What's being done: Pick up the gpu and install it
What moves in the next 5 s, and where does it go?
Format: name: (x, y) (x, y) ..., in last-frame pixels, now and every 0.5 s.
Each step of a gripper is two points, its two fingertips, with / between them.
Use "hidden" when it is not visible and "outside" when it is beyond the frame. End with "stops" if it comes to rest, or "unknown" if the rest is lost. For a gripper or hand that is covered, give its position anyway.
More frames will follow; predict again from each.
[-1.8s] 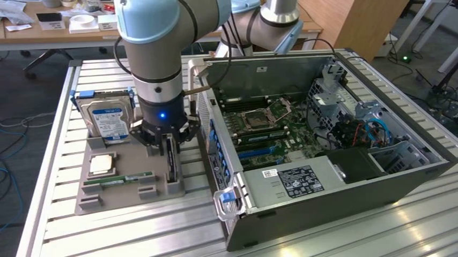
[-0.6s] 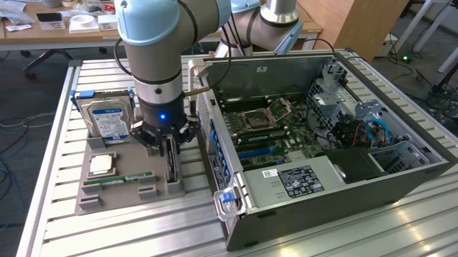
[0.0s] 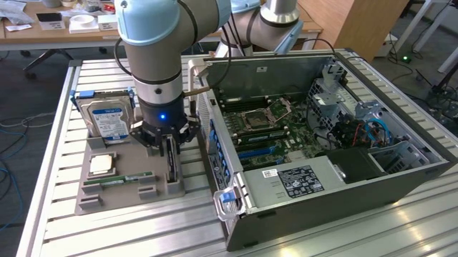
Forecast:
slim graphics card: (170, 150) (170, 150) (171, 150) (172, 150) (172, 150) (172, 150) (172, 150) (171, 148) (171, 145) (170, 142) (169, 138)
gripper: (177, 152)/(162, 153) (177, 152)/(162, 153) (176, 152)/(163, 153) (174, 152)/(166, 153) (174, 152)/(166, 153) (174, 152)/(166, 153) (174, 152)/(166, 153) (173, 150)/(166, 151) (173, 146)/(165, 147) (173, 142)/(164, 142) (172, 136)/(164, 137)

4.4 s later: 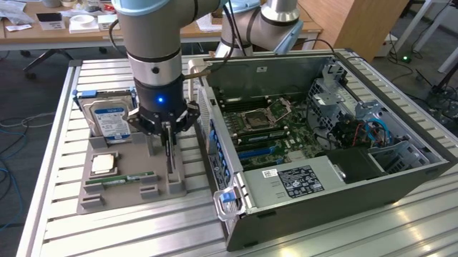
slim graphics card: (170, 143) (169, 139) (168, 135) (167, 131) (167, 129) (167, 128) (167, 128) (167, 125) (167, 121) (166, 118) (166, 116)
gripper: (173, 143)/(165, 143) (172, 137)/(164, 138) (172, 131)/(163, 132) (171, 126)/(162, 127) (171, 124)/(162, 125) (171, 124)/(162, 125) (171, 124)/(162, 125) (171, 122)/(162, 123) (171, 119)/(162, 120) (170, 115)/(161, 116) (170, 111)/(160, 112)

